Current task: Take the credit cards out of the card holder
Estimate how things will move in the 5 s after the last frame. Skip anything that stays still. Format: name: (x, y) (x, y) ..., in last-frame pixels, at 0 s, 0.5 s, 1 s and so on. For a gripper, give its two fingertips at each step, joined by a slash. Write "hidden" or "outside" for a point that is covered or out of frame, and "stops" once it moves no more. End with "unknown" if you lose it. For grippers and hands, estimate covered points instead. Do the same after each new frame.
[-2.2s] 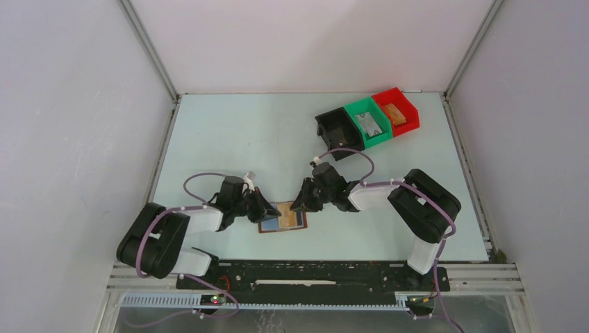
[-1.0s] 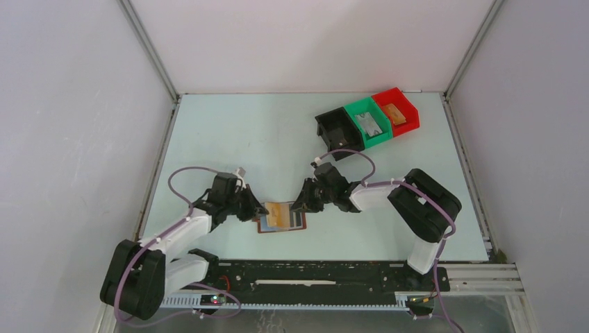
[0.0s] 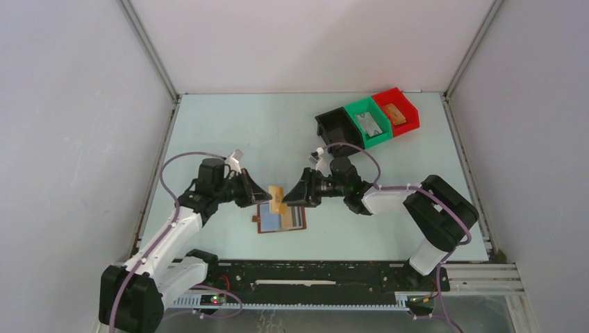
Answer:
orange credit card: (277, 200) (278, 196) (280, 195) (289, 188) (321, 164) (352, 141) hidden hidden hidden hidden hidden
robot's left gripper: (271, 196)/(271, 196) (275, 190)/(275, 190) (274, 191)/(274, 191) (275, 191)/(275, 191) (269, 192)/(275, 187) (265, 189)/(272, 185) (265, 190)/(272, 186) (266, 190)/(274, 185) (268, 189)/(275, 184) stops
robot's right gripper: (283, 199)/(288, 202) (281, 194)/(284, 197) (287, 189)/(290, 193) (284, 195)/(285, 196) (298, 180)/(298, 180) (359, 139)/(359, 139) (391, 109)/(391, 109) (392, 102)/(392, 102) (394, 109)/(394, 109) stops

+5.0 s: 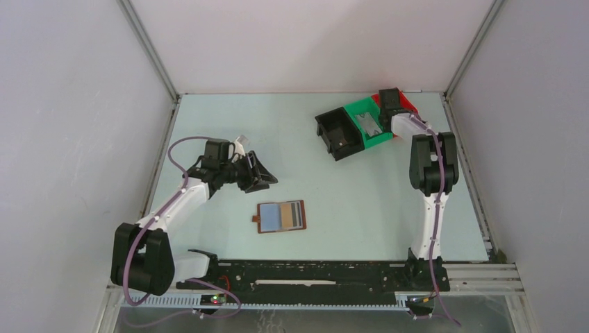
orange credit card: (288, 216) (288, 216) (288, 216) (288, 216) (288, 216) (288, 216) (287, 216) (280, 219) hidden (262, 222) (262, 222)
robot's left gripper: (269, 185)/(276, 180) (267, 185)/(274, 181) (253, 201)/(262, 196) (246, 207)/(255, 202) (246, 211)/(255, 206) (249, 215)/(258, 210) (251, 216)/(259, 210) (252, 216)/(261, 211) (253, 216)/(262, 211) (238, 207)/(247, 200) (257, 210)/(261, 207)
robot's right gripper: (394, 109)/(392, 112) (399, 77)/(399, 84) (327, 161)/(335, 163) (306, 208)/(315, 207) (289, 215)/(297, 216) (290, 213)/(298, 214) (289, 214)/(298, 214) (281, 214)/(288, 215) (269, 217)/(275, 217) (259, 220)/(266, 220) (271, 215)/(274, 215)

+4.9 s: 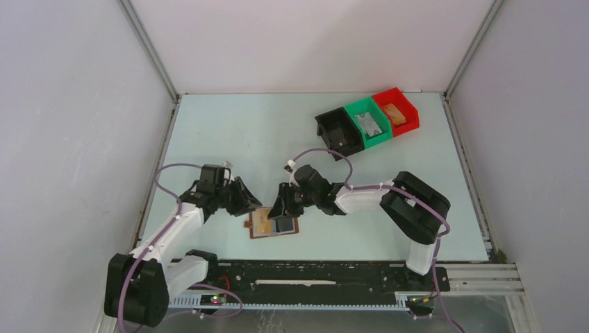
robot's left gripper: (255, 207)/(260, 203) (256, 217)/(258, 215) (257, 217)/(259, 216) (259, 215)/(261, 214) (261, 214)/(263, 213) (256, 215)/(259, 213) (252, 222)/(256, 219) (256, 220)/(259, 219) stops

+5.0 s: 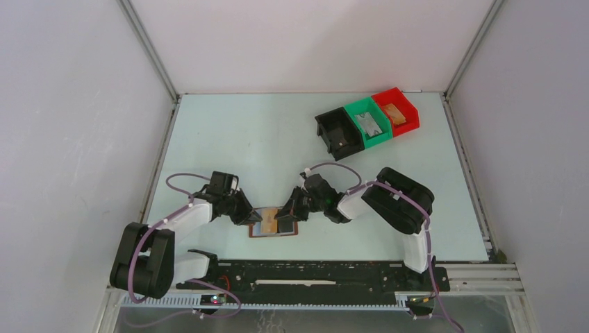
orange credit card: (269, 221) (270, 221) (275, 221) (279, 221) (280, 220) (283, 216) (289, 207) (316, 167) (382, 119) (406, 90) (398, 109)
robot's left gripper: (260, 219)/(260, 219) (261, 219)/(261, 219) (261, 219)/(261, 219) (261, 219)/(261, 219) (262, 219)/(262, 219) (262, 219)/(262, 219) (252, 212)/(253, 212) (250, 194)/(251, 193) (252, 194)/(253, 194) (256, 197)/(257, 196) (257, 201)/(258, 200)
robot's right gripper: (276, 217)/(276, 217) (277, 218)/(277, 218) (282, 217)/(282, 217) (288, 215)/(288, 215) (284, 217)/(285, 218) (285, 217)/(285, 217) (294, 207)/(294, 207) (320, 156)/(320, 156) (391, 118)/(391, 118) (411, 82)/(411, 82) (402, 109)/(402, 109)

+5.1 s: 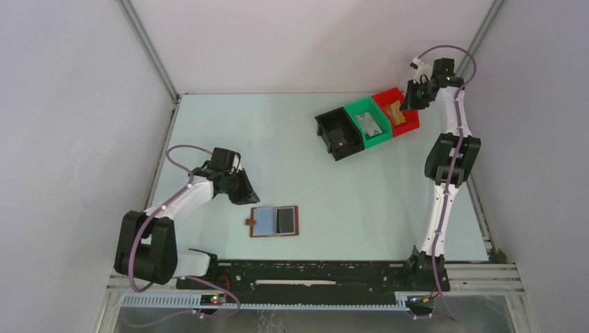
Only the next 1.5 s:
robot's left gripper: (257, 200)/(258, 200) (257, 201)/(258, 201) (256, 196)/(258, 195) (241, 163)/(245, 162)
robot's right gripper: (400, 109)/(400, 109) (393, 110)/(395, 109) (395, 102)/(415, 101) (394, 117)/(423, 119)

